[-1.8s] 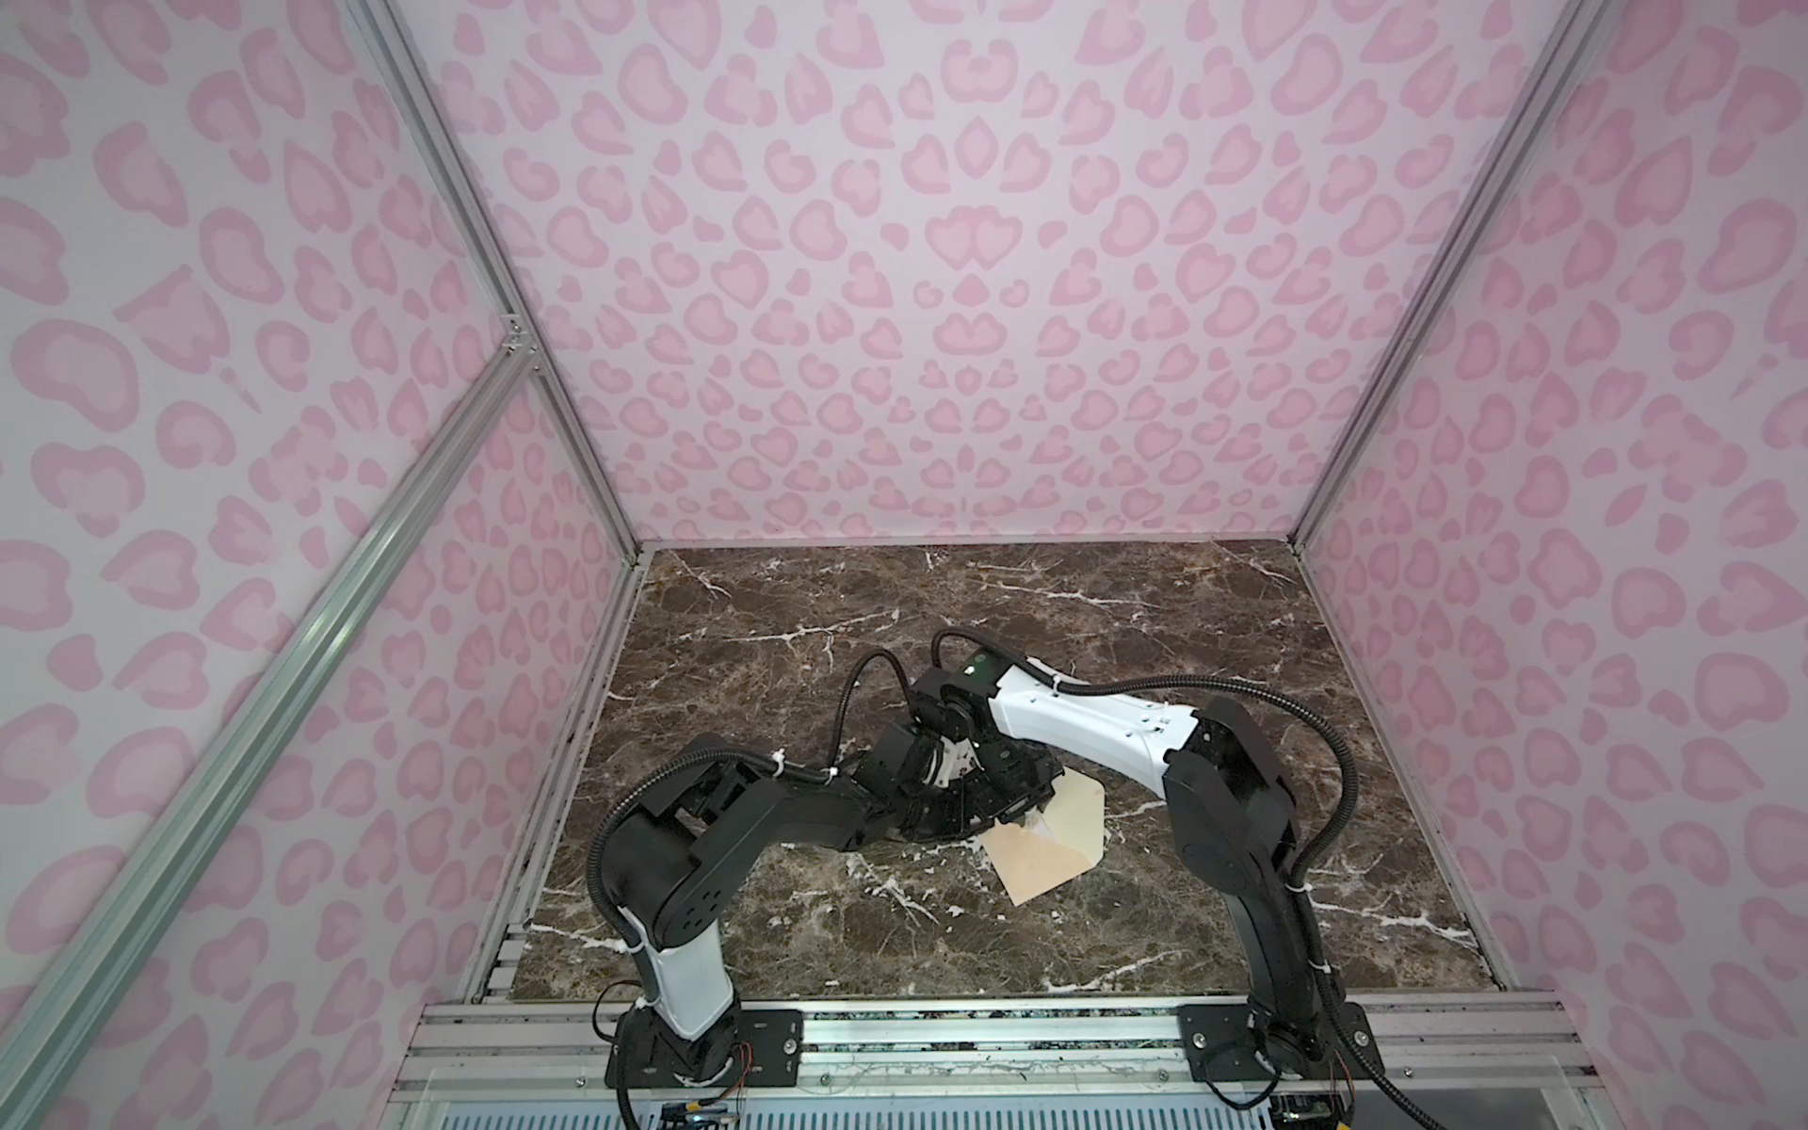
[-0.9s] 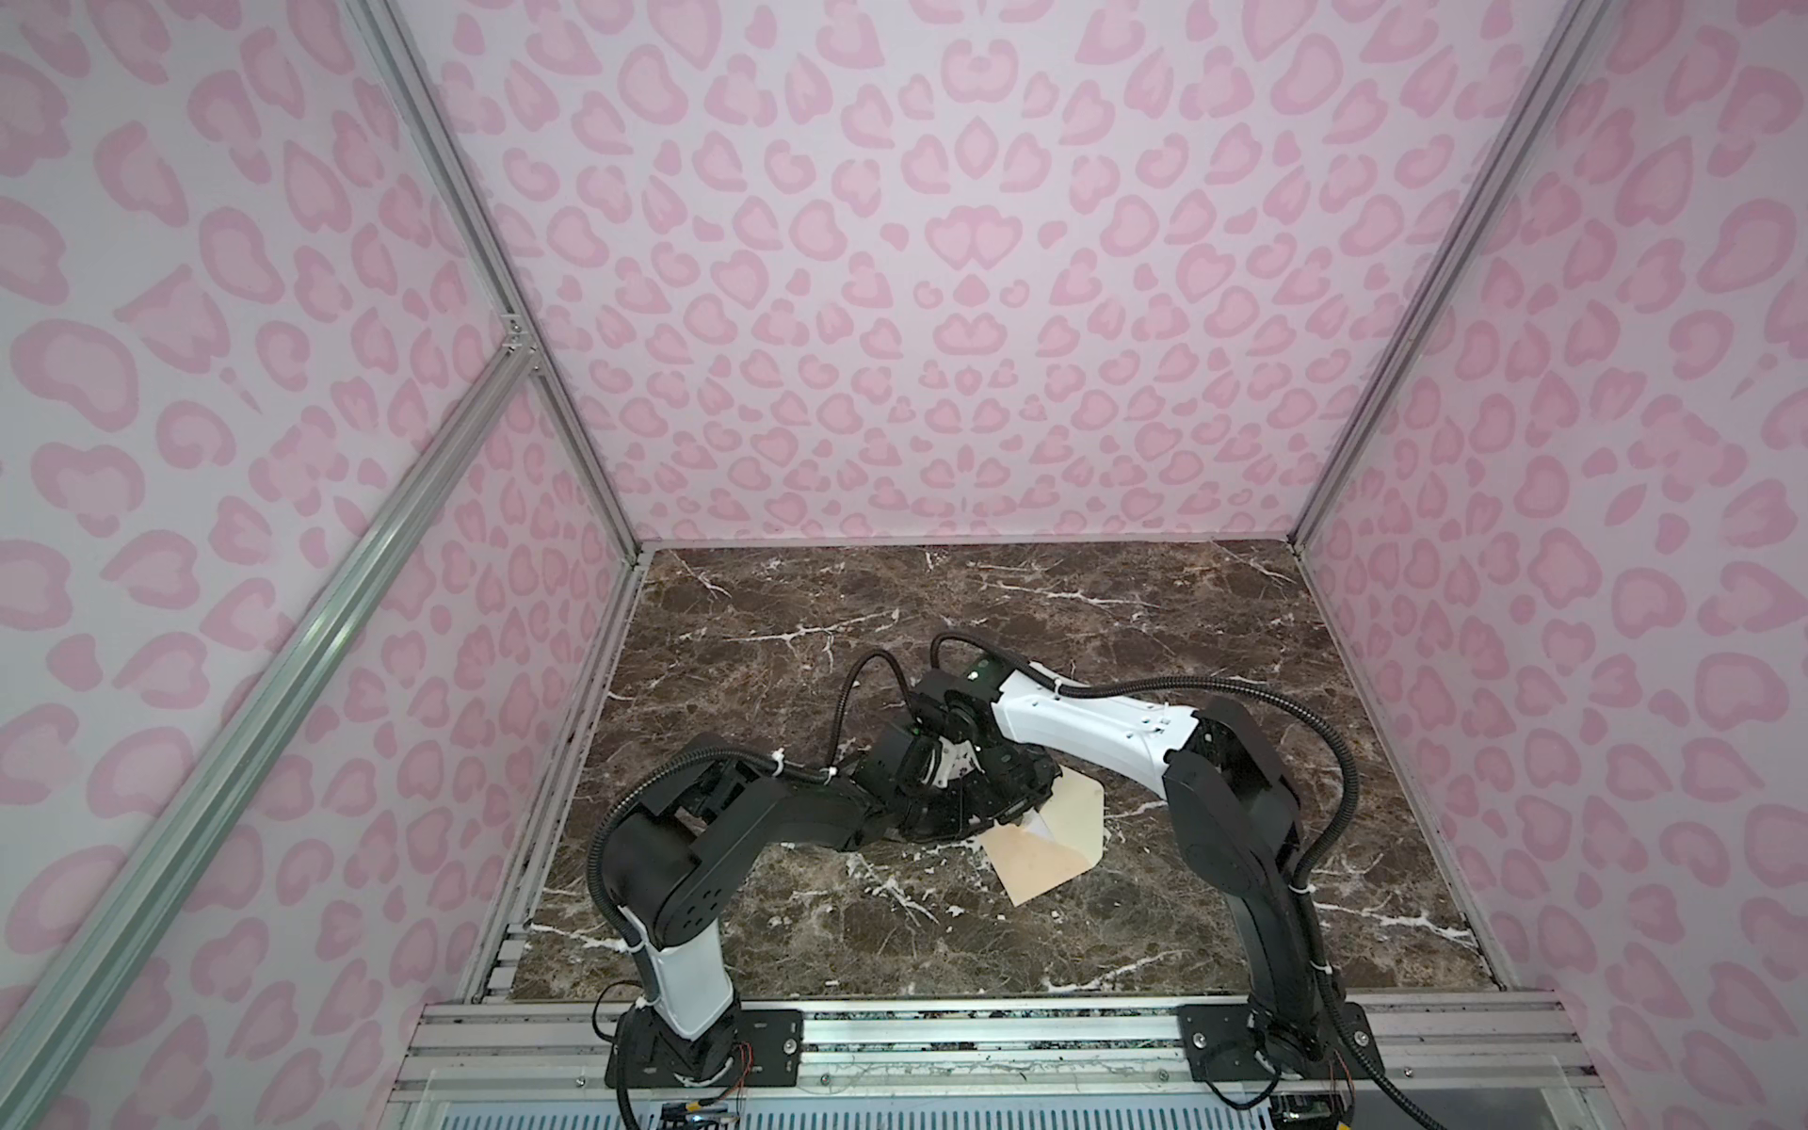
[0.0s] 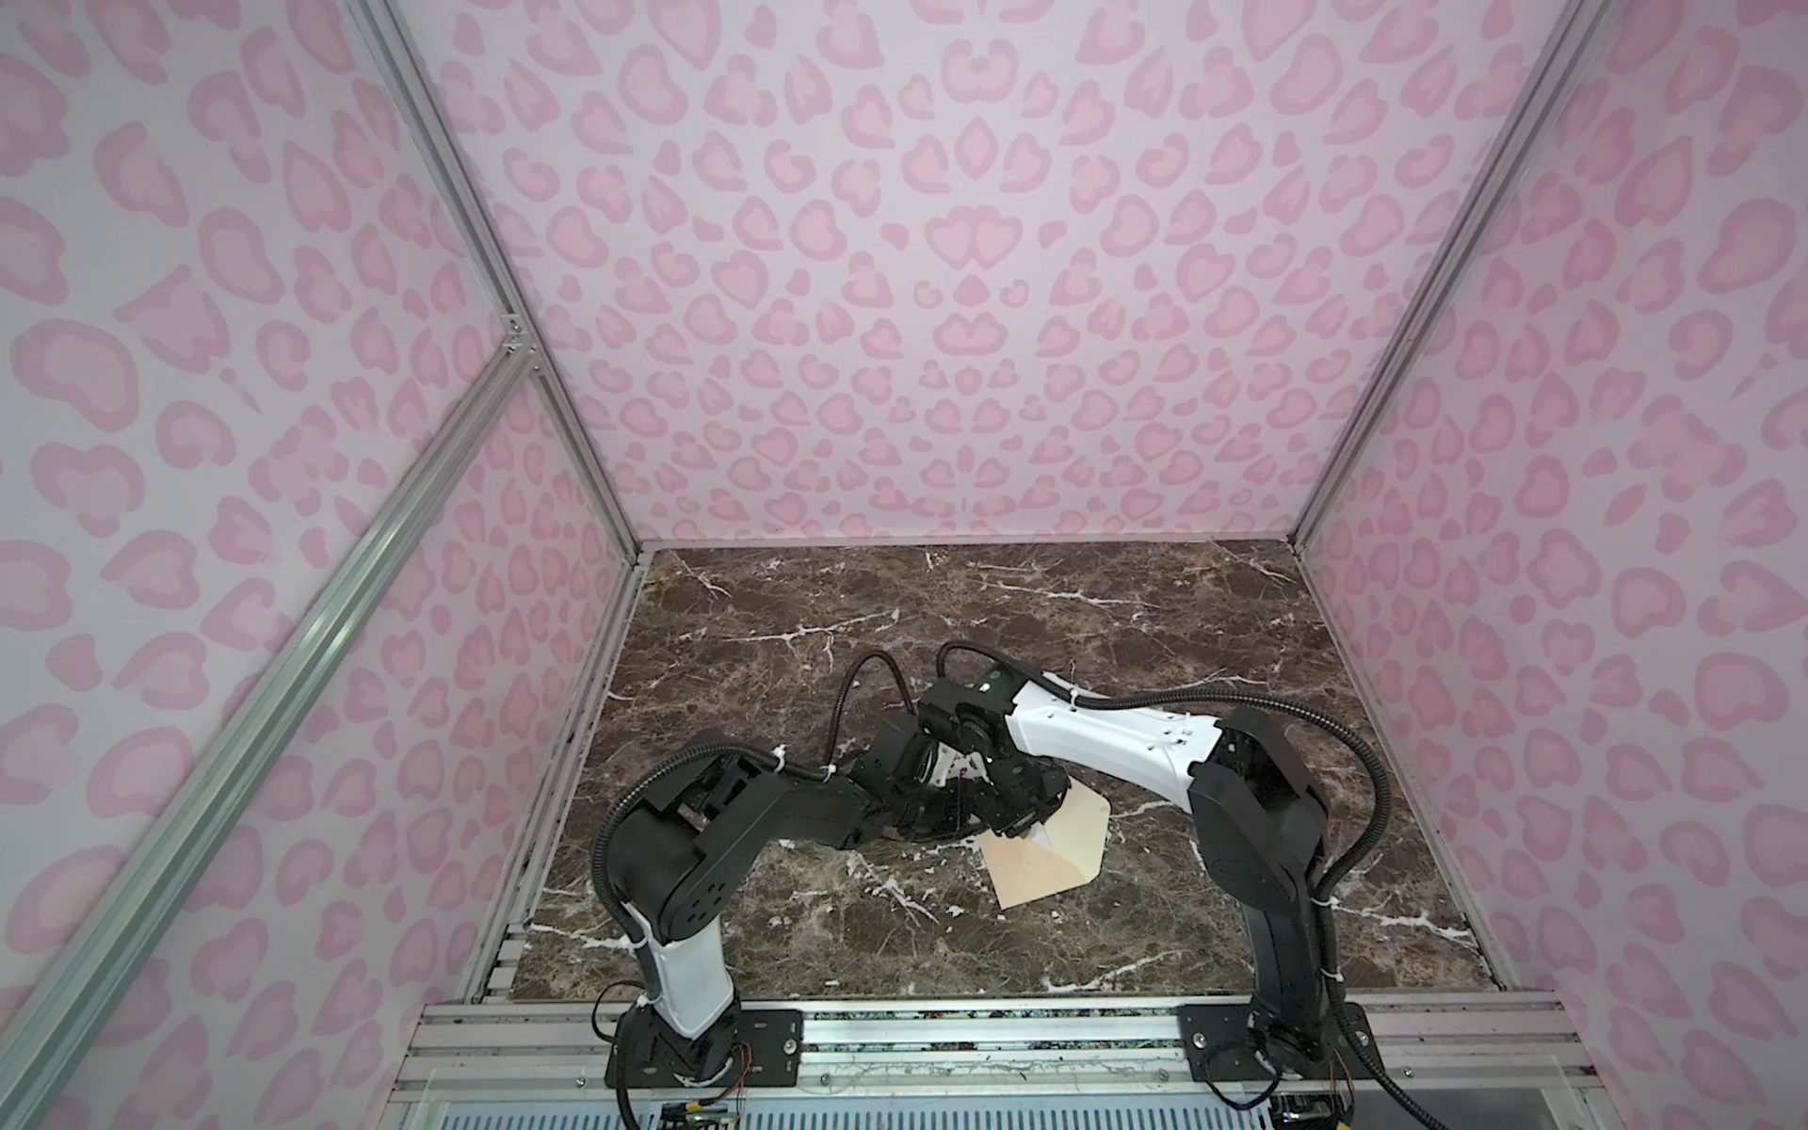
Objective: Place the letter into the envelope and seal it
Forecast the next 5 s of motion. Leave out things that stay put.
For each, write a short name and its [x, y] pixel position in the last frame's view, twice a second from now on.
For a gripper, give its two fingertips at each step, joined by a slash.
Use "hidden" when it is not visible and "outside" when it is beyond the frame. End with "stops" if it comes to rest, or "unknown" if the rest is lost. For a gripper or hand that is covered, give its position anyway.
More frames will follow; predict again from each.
white glue stick: [1025, 814] [1025, 816] [1044, 840] [1063, 859] [1068, 821] [1073, 782] [1081, 733] [1070, 702] [1059, 700] [1039, 702] [1007, 708]
robot's left gripper: [991, 824]/[992, 823] [991, 823]/[991, 823] [987, 817]/[987, 817] [987, 816]/[987, 816] [987, 816]/[988, 816] [992, 787]/[1002, 786] [978, 711]/[1005, 710] [1015, 692]/[1042, 693] [1047, 680]/[1065, 681] [1062, 686]/[1068, 686] [1003, 678]/[1013, 678]
robot's right gripper: [1027, 840]/[1038, 831] [1022, 843]/[1033, 835] [1053, 865]/[1064, 854] [1074, 881]/[1086, 870] [1072, 835]/[1087, 827] [1074, 806]/[1089, 803] [1072, 740]/[1083, 739] [1059, 706]/[1068, 700] [1048, 707]/[1057, 699] [1040, 715]/[1051, 706] [1051, 761]/[1087, 732]

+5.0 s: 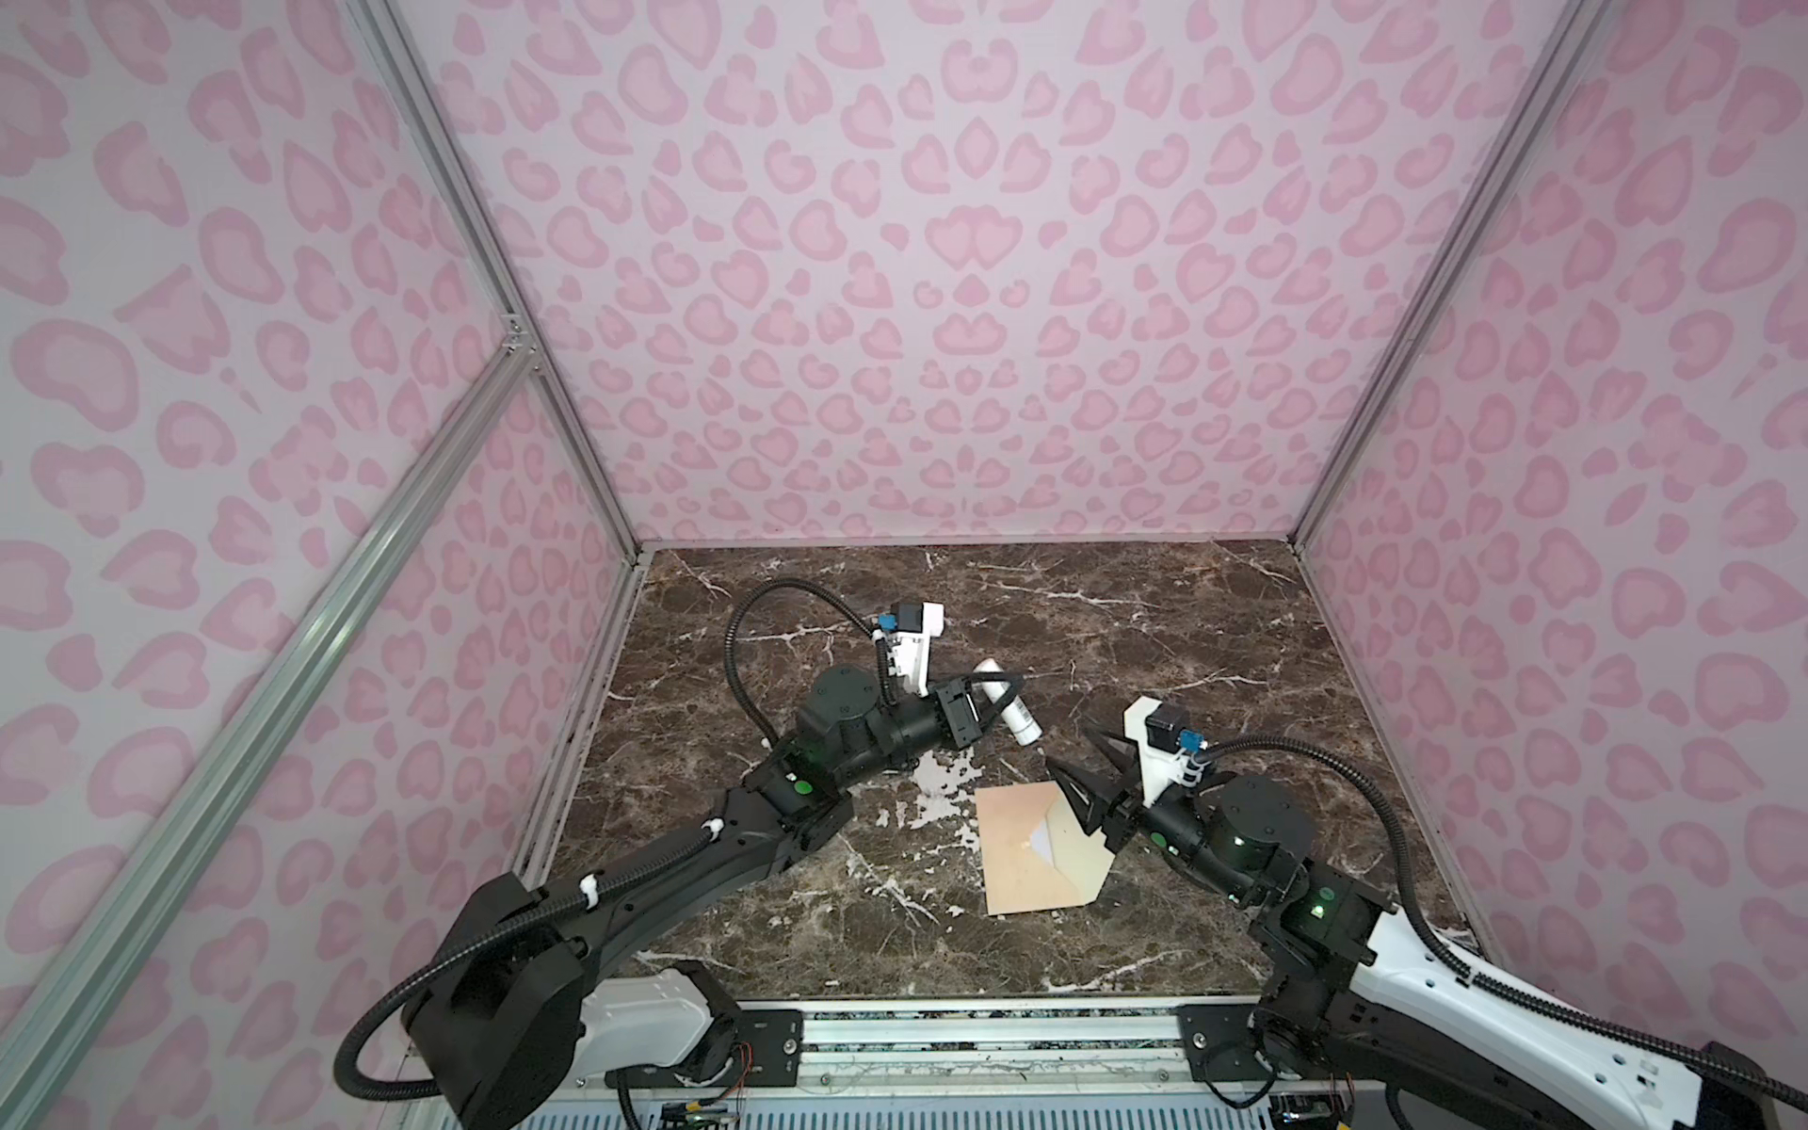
white glue stick: [1009, 703] [993, 776] [984, 834] stops
robot's left gripper: [1011, 679]/[1020, 679] [974, 771]/[987, 772] [996, 819]/[1007, 816] stops
robot's right gripper: [1048, 759]/[1083, 729] [1097, 762]/[1133, 760] [1118, 825]/[1151, 833] [1111, 824]/[1147, 839] [1108, 816]/[1144, 837] [1095, 812]/[1126, 835] [1075, 811]/[1095, 830] [1053, 815]/[1075, 835] [1035, 820]/[1054, 837] [1045, 833]/[1052, 837] [1038, 854]/[1045, 855]

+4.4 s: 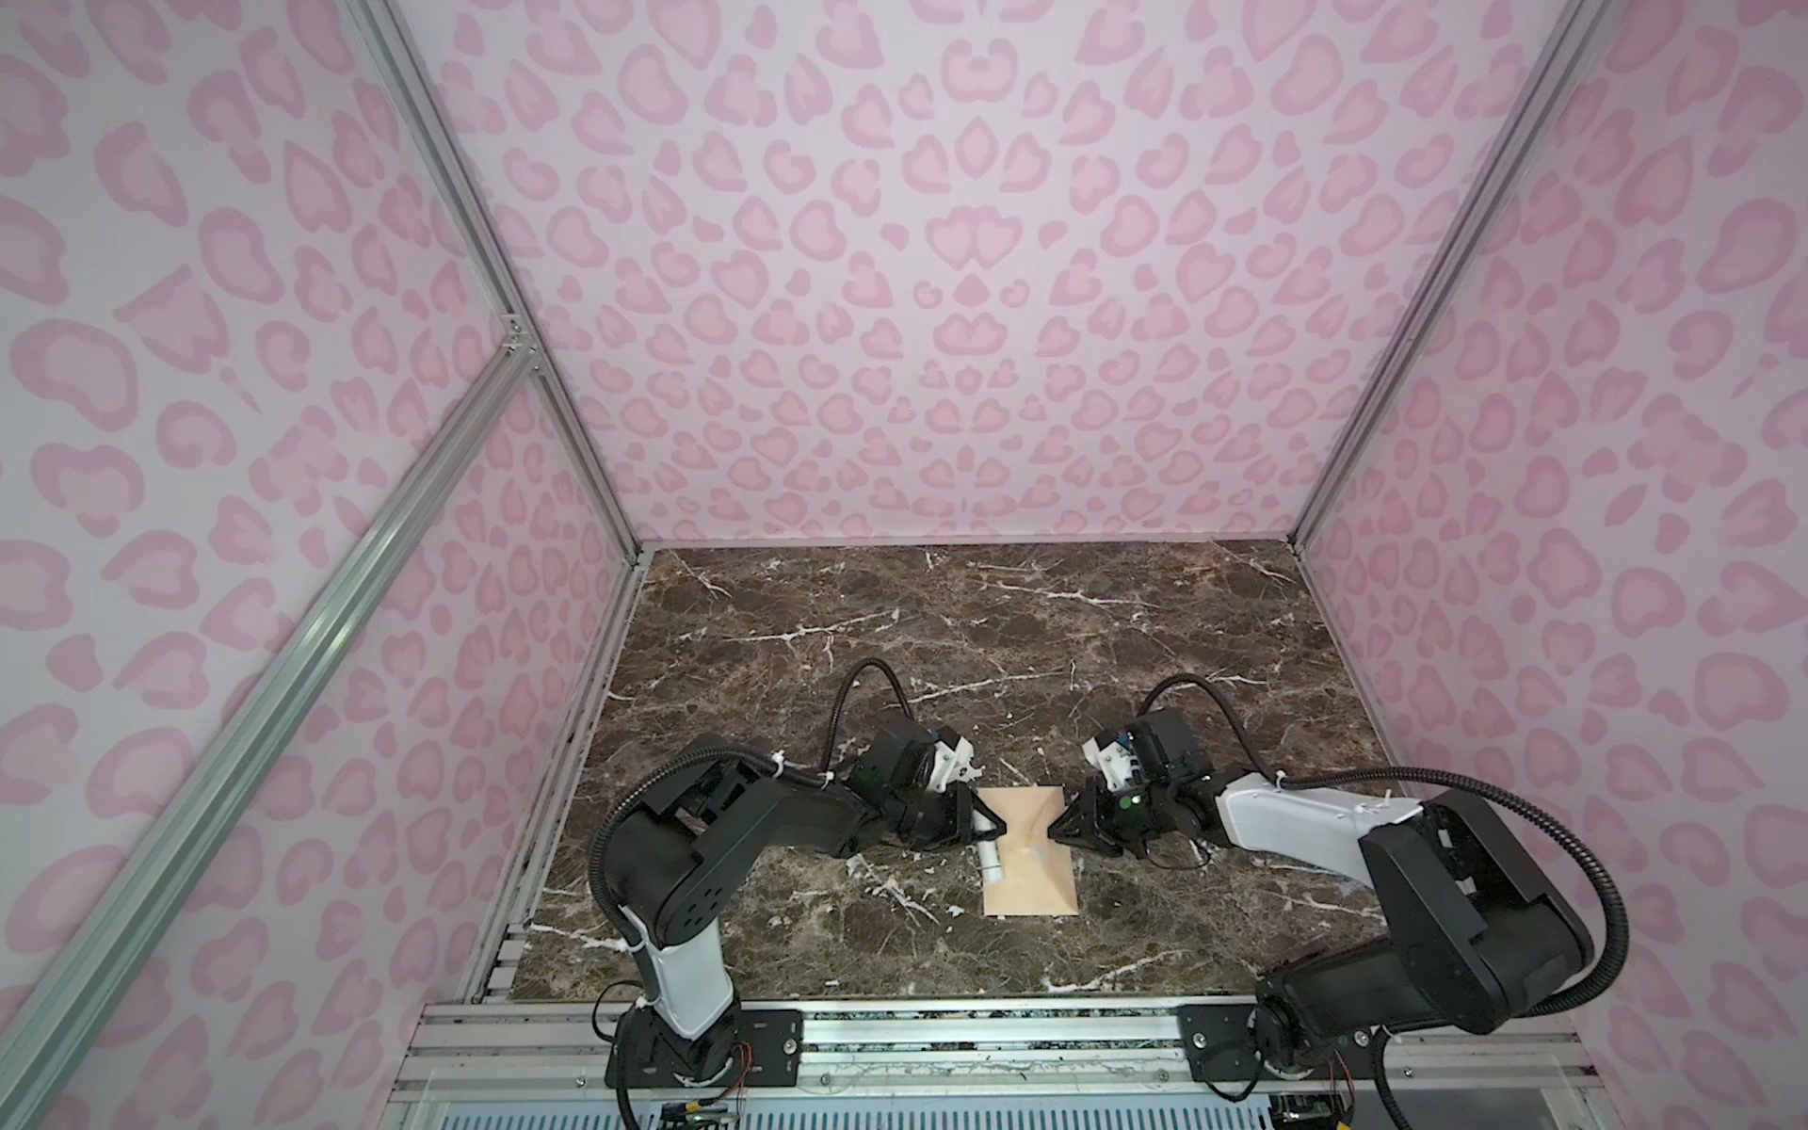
robot's right gripper: [1048, 833]/[1055, 838] [1039, 850]/[1046, 850] [1038, 860]/[1045, 860] stops

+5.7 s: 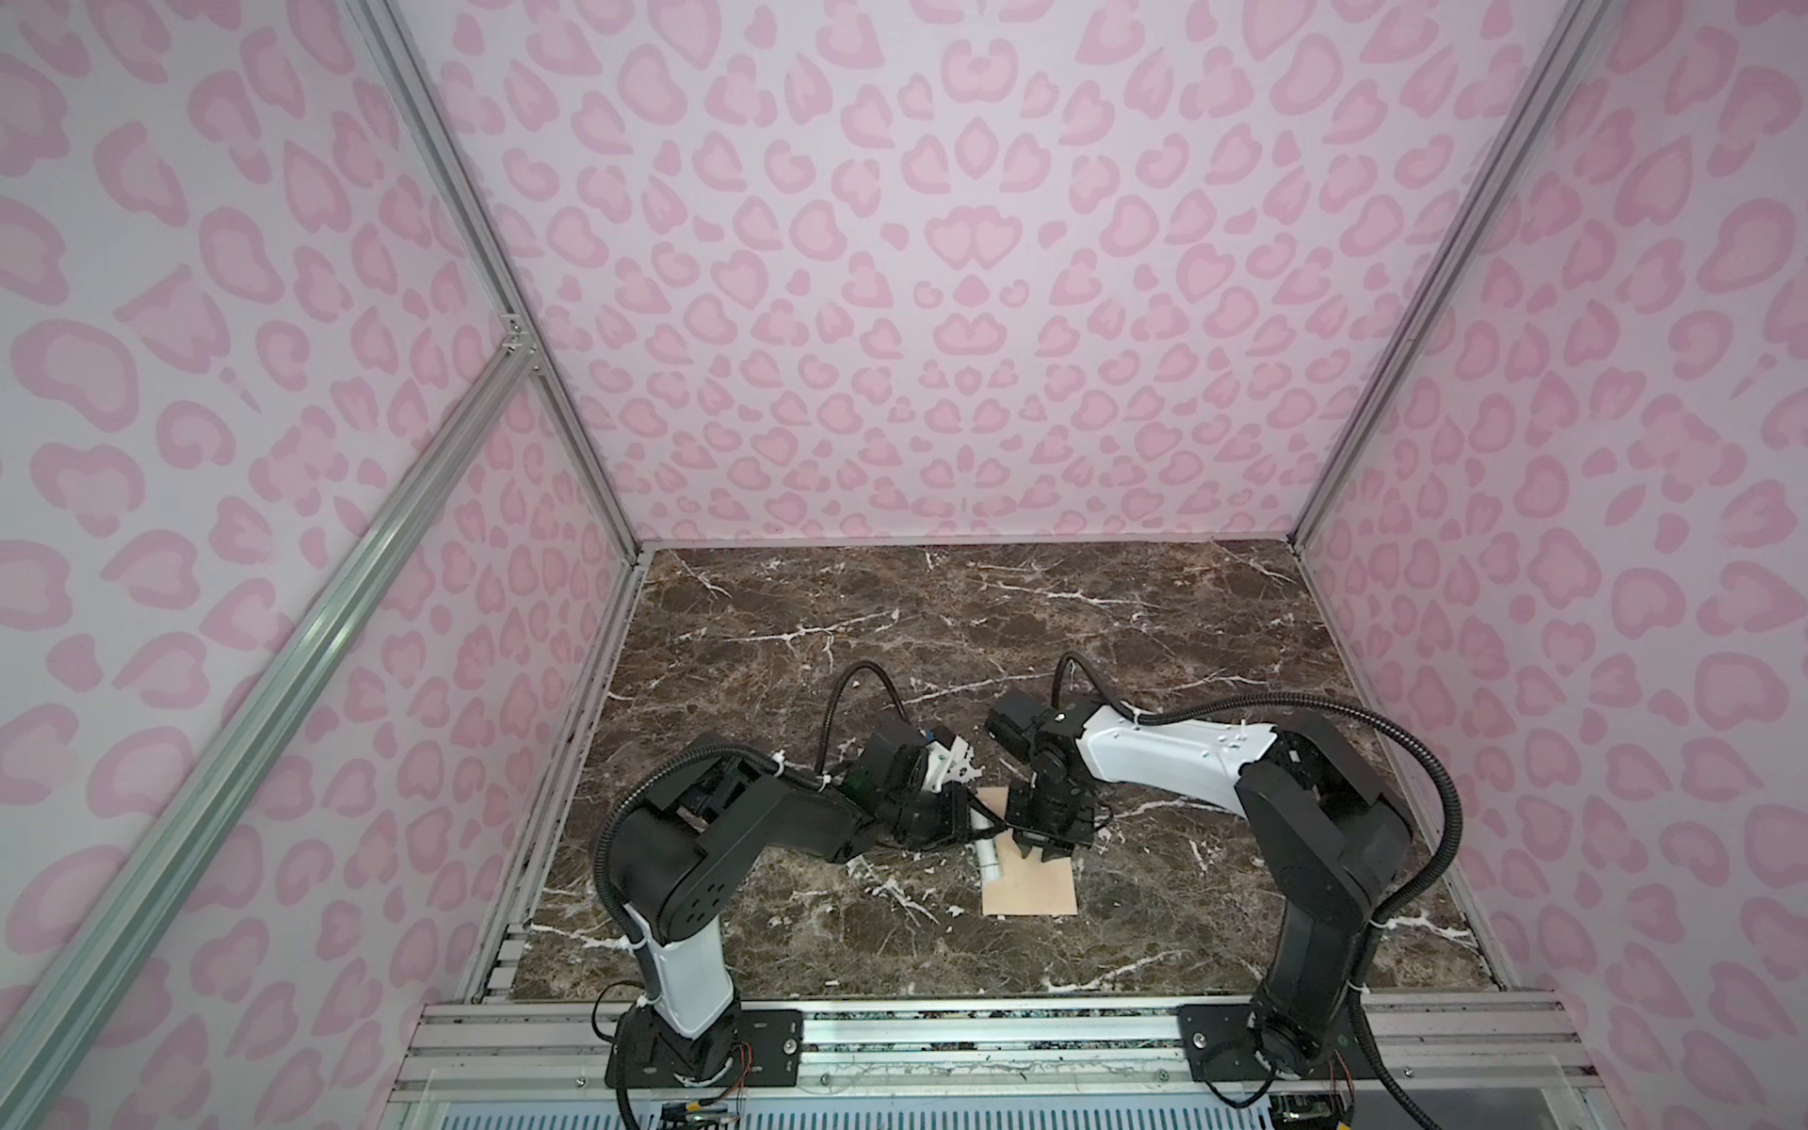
white glue stick: [986, 845] [982, 841] [978, 836] [982, 785] [967, 740] [972, 733] [991, 749] [997, 745] stops
robot's left gripper: [991, 832]/[1001, 828] [987, 829]/[997, 826] [982, 823]/[993, 820] [992, 775]/[1004, 773] [969, 700]/[982, 702] [984, 709]/[996, 715] [1005, 728]/[1015, 737] [1012, 730]/[1022, 740] [1008, 726]/[1030, 749] [1010, 717]/[1025, 735] [1014, 720]/[1024, 730]
robot's right gripper: [1025, 861]/[1042, 865] [1016, 853]/[1037, 857] [1015, 798]/[1038, 801] [1070, 769]/[1090, 772] [1077, 775]/[1092, 761] [1012, 805]/[1031, 770] [992, 797]/[1006, 768] [987, 782]/[992, 772] stops

